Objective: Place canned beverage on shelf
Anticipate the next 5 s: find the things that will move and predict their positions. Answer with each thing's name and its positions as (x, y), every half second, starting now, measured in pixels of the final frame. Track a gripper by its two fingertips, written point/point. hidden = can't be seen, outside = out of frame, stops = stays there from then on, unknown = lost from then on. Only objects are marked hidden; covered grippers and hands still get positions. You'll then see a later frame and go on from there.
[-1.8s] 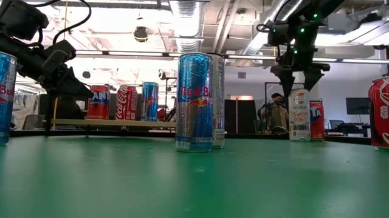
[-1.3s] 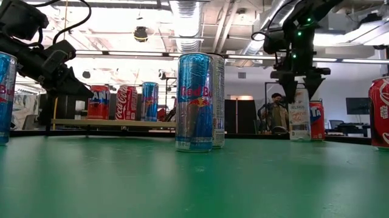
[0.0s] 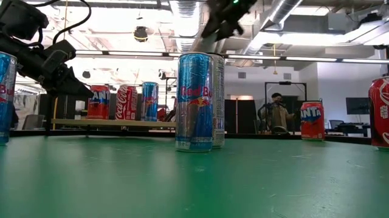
white Celsius can: (201, 53) (192, 74) (184, 95) (182, 100) stops
robot's right gripper: (201, 39)/(209, 43) (187, 71)/(193, 75) (181, 84)/(187, 87) (185, 86)/(190, 88) (184, 86)/(191, 88) (184, 86)/(191, 88) (177, 78)/(189, 83) (173, 72)/(188, 77) (173, 76)/(189, 80) (172, 74)/(189, 78) (169, 74)/(187, 79)

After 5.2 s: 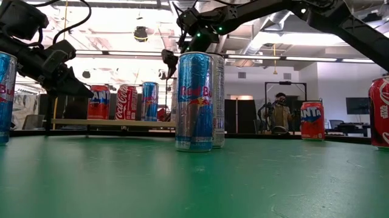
robot's right gripper: (169, 77)/(186, 82) (170, 78)/(187, 83) (172, 81)/(189, 85) (171, 82)/(184, 85) (168, 83)/(178, 86) (171, 84)/(179, 87) (174, 83)/(180, 87) (178, 84)/(182, 87) (178, 82)/(182, 86) (177, 82)/(182, 87) (177, 77)/(182, 83)

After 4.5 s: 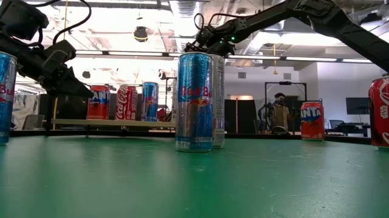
robot's left gripper: (93, 95)/(93, 95) (93, 95)/(93, 95) (93, 95)/(93, 95) (93, 95)/(93, 95) (99, 82)/(99, 82) (103, 72)/(103, 72) (102, 73)/(102, 73) (102, 75)/(102, 75) (101, 78)/(101, 78) (99, 80)/(99, 80) (95, 88)/(95, 88)
robot's right gripper: (177, 82)/(182, 87) (177, 77)/(182, 83) (187, 50)/(192, 58) (214, 22)/(210, 39) outside/(246, 14) outside/(271, 21) outside/(273, 30) outside outside outside outside

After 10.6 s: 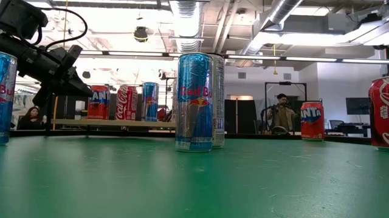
orange Fanta can: hidden hidden hidden (289, 122) (292, 125) (295, 128) (297, 130) (285, 130) (277, 130) (267, 124) (252, 96)
robot's left gripper: (92, 94)/(92, 94) (92, 94)/(92, 94) (93, 92)/(93, 92) (101, 77)/(101, 77) (102, 75)/(102, 73) (101, 80)/(103, 67) (101, 81)/(103, 69) (101, 81)/(103, 69) (100, 83)/(102, 71) (105, 62)/(100, 44) (107, 53)/(101, 34)
robot's right gripper: outside outside (317, 65)/(320, 71) (294, 44)/(297, 54) (294, 63)/(301, 66) (281, 107)/(292, 107) (279, 125)/(288, 124) (271, 100)/(281, 100) (274, 134)/(285, 134) (261, 116)/(269, 118) (248, 83)/(255, 90)

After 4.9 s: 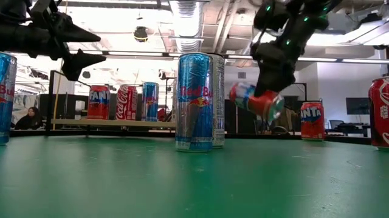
orange Fanta can: (257, 101) (232, 76) (207, 50) (187, 30) (187, 33) (187, 34) (178, 44) (154, 69) (130, 94) (126, 99) (126, 99)
robot's left gripper: (106, 56)/(100, 38) (126, 37)/(121, 21) (158, 33)/(156, 20) (169, 23)/(164, 10) (183, 21)/(180, 5) (195, 29)/(193, 14) (183, 28)/(182, 15) (143, 45)/(147, 43) (131, 79)/(139, 78) (133, 87)/(140, 86) (130, 79)/(141, 76)
robot's right gripper: (253, 95)/(261, 100) (218, 33)/(222, 45) (194, 29)/(196, 42) (191, 31)/(192, 44) (191, 32)/(192, 45) (191, 33)/(192, 45) (194, 28)/(195, 42) (196, 33)/(198, 46) (196, 32)/(197, 45) (196, 32)/(197, 46) (194, 23)/(195, 39)

